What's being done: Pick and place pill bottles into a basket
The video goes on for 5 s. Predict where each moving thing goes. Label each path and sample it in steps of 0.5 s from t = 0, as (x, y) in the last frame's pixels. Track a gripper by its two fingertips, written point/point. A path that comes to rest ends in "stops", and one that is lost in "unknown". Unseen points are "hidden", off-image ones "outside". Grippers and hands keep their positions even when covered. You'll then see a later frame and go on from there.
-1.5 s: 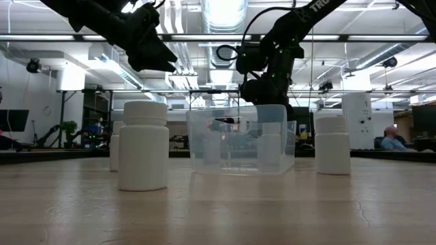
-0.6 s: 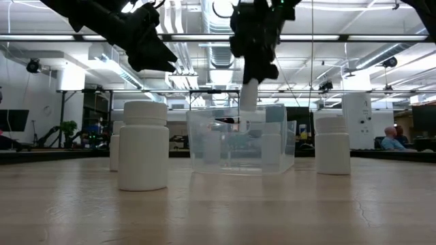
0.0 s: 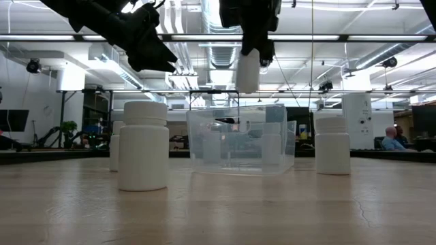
white pill bottle: (248, 71) (257, 96) (266, 122) (266, 135) (270, 142) stops
robot's right gripper: (246, 55)/(247, 65) (259, 79)/(259, 89) (263, 109)/(263, 115) (261, 121)/(263, 126) (266, 129)/(268, 133) stops

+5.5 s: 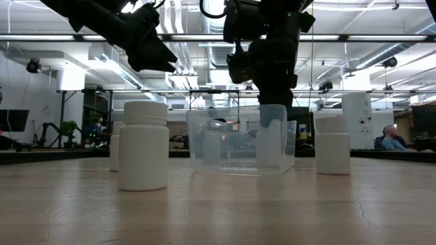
robot's right gripper: (265, 127)/(267, 133) (264, 125)/(267, 135) (249, 107)/(254, 120) (243, 62)/(249, 80) (272, 65)/(275, 84) (315, 63)/(311, 80) (328, 57)/(323, 71) (332, 59)/(327, 75) (337, 78)/(326, 90) (329, 75)/(318, 88) (338, 92)/(323, 105)

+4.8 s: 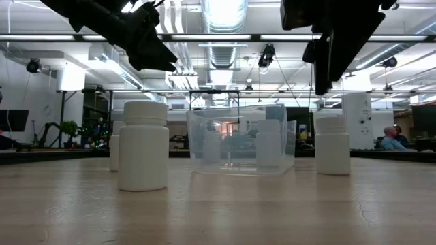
white pill bottle: (332, 146) (332, 146) (332, 146) (332, 146) (332, 146) (332, 146) (332, 146) (332, 146) (332, 145) (321, 114) (294, 67)
robot's right gripper: (332, 82)/(320, 95) (335, 88)/(319, 103) (335, 97)/(319, 110) (348, 120)/(330, 128) (336, 117)/(321, 127) (334, 124)/(321, 132) (333, 130)/(322, 137) (336, 130)/(324, 137) (330, 131)/(324, 135) (315, 101)/(311, 108) (292, 45)/(289, 57)

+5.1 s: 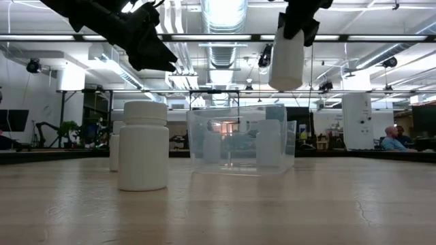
white pill bottle: (287, 59) (264, 69) (251, 77) (258, 94) (265, 111) (265, 126) (266, 143) stops
robot's right gripper: (287, 42)/(285, 55) (262, 53)/(262, 63) (245, 62)/(245, 72) (259, 75)/(255, 84) (265, 88)/(260, 95) (264, 116)/(258, 121) (264, 124)/(257, 131) (266, 122)/(257, 130) (267, 119)/(258, 129) (268, 118)/(257, 129) (259, 83)/(248, 100)

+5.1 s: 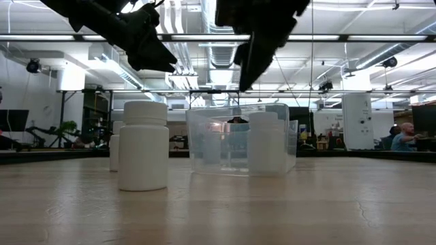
robot's left gripper: (174, 69)/(176, 62) (176, 65)/(177, 56) (179, 54)/(180, 46) (179, 54)/(180, 46) (179, 55)/(180, 48) (178, 56)/(180, 49) (178, 56)/(180, 50) (177, 58)/(179, 52) (185, 67)/(184, 64) (204, 88)/(201, 87) (210, 112)/(206, 113)
robot's right gripper: (252, 75)/(244, 91) (230, 54)/(230, 65) (229, 20)/(234, 33) outside/(252, 15) (293, 0)/(290, 7) (323, 19)/(323, 19) (342, 15)/(342, 15) (343, 40)/(343, 40) (342, 43)/(342, 43) stops

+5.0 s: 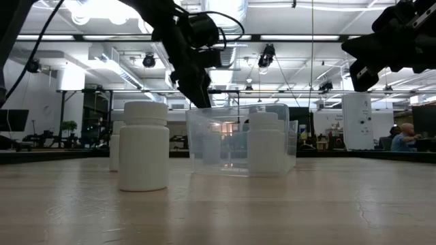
white pill bottle: (212, 147) (212, 147) (212, 147) (212, 147) (212, 147) (219, 122) (231, 82) (236, 82) (240, 94) (245, 105) (241, 119)
robot's left gripper: (210, 112)/(206, 113) (213, 125)/(209, 126) (219, 130)/(215, 131) (218, 137)/(214, 139) (216, 138)/(214, 139) (209, 122)/(206, 123) (234, 68)/(232, 66) (239, 65)/(237, 62) (244, 75)/(243, 71) (250, 98)/(248, 94) (247, 111)/(245, 108)
robot's right gripper: (342, 46)/(342, 46) (342, 52)/(342, 52) (342, 52)/(342, 52) (342, 52)/(342, 52) (342, 52)/(342, 52) (342, 52)/(342, 52) (342, 52)/(342, 52) (342, 52)/(342, 52) (342, 52)/(342, 52) stops

